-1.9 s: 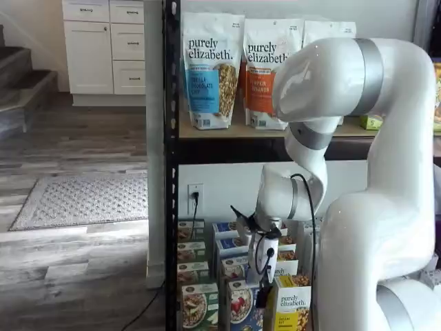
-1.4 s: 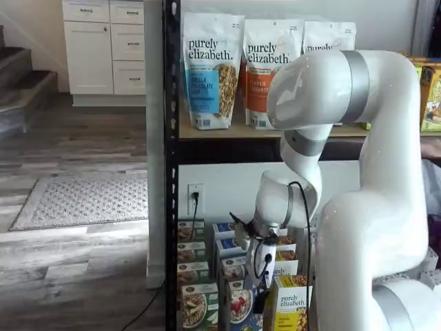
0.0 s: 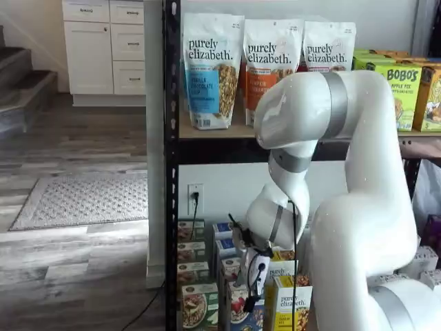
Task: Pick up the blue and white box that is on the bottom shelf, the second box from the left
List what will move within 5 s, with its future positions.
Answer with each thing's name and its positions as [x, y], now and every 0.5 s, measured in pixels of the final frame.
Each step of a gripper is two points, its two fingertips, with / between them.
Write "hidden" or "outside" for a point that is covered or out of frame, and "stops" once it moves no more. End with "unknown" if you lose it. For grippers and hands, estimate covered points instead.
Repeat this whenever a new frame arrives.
white gripper with black fingers: [247, 312]/[240, 297] [247, 307]/[240, 293] [247, 302]/[240, 289] [247, 300]/[240, 288] [247, 300]/[241, 288] [248, 304]/[242, 291] [248, 307]/[242, 294] [247, 310]/[241, 297] [246, 312]/[242, 301] [245, 314]/[242, 305] [246, 313]/[244, 307]

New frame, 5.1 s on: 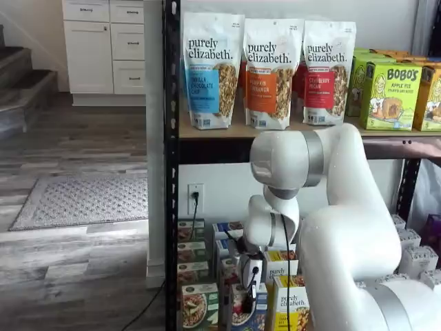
blue and white oatmeal box: [247, 313] [248, 314] [251, 317] [254, 321] [257, 325] [261, 328] [268, 330] [274, 330] [280, 327] [283, 319] [285, 310]
white gripper with black fingers: [247, 313]/[244, 307] [247, 313]/[244, 307] [249, 315]/[246, 309] [251, 321]/[248, 314] [254, 326]/[251, 320] [258, 330]/[255, 325] [264, 330]/[261, 328] [271, 330]/[268, 327] [278, 330]/[275, 323] [281, 321]/[278, 314] [282, 313]/[279, 306]

